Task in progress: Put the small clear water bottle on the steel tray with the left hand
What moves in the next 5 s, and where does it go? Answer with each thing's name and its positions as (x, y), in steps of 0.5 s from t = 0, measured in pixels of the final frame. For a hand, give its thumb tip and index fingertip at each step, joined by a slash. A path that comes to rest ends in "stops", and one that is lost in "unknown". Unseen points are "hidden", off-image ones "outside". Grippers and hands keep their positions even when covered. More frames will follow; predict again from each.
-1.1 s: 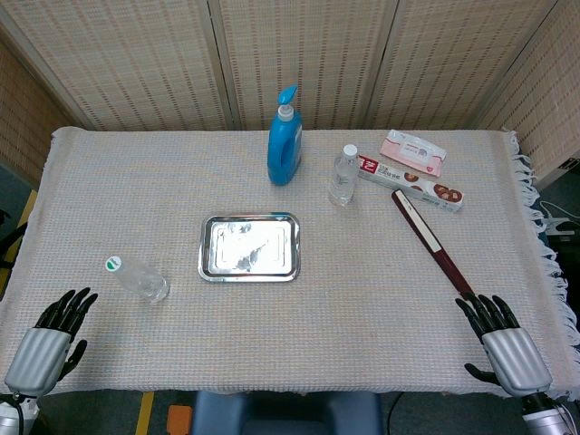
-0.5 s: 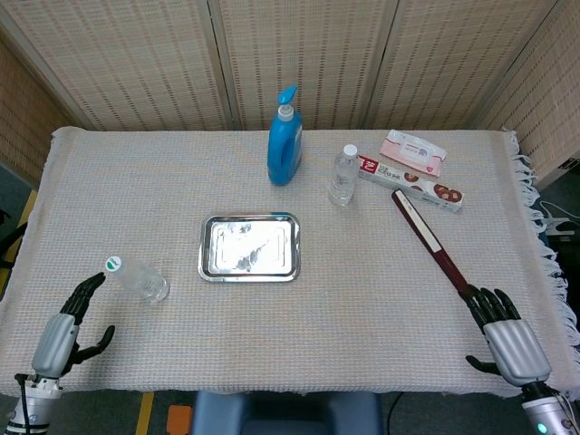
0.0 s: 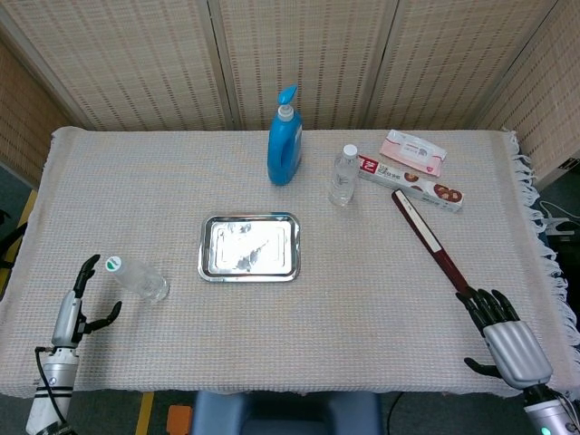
small clear water bottle: (140, 279) (141, 279) (144, 280) (121, 265) (99, 249) (139, 266) (113, 251) (142, 249) (141, 239) (141, 257) (198, 239)
left robot hand: (120, 303)/(98, 256) (142, 296)/(123, 252) (152, 292)/(141, 258) (131, 274)/(122, 247) (111, 258)/(101, 231) (150, 277)/(146, 250) (125, 260)/(115, 233) (154, 262)/(151, 234) (153, 253)/(151, 223) (150, 267)/(144, 239) (205, 251)/(200, 222)

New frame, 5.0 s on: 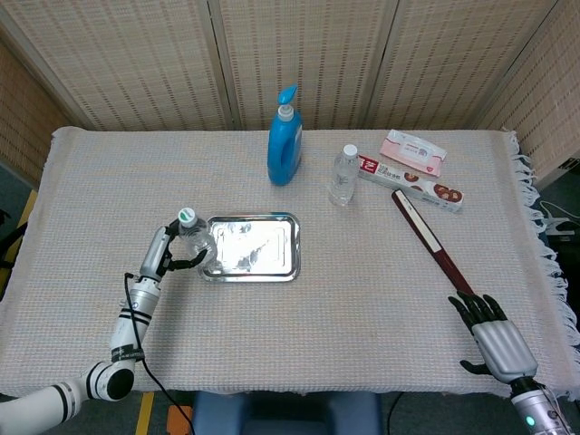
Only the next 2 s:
small clear water bottle: (198, 239) (235, 240) stops
left robot hand: (205, 251)/(200, 222) (242, 251)/(236, 217) (239, 254)/(236, 208) (239, 257)/(231, 211) (235, 262)/(230, 214)

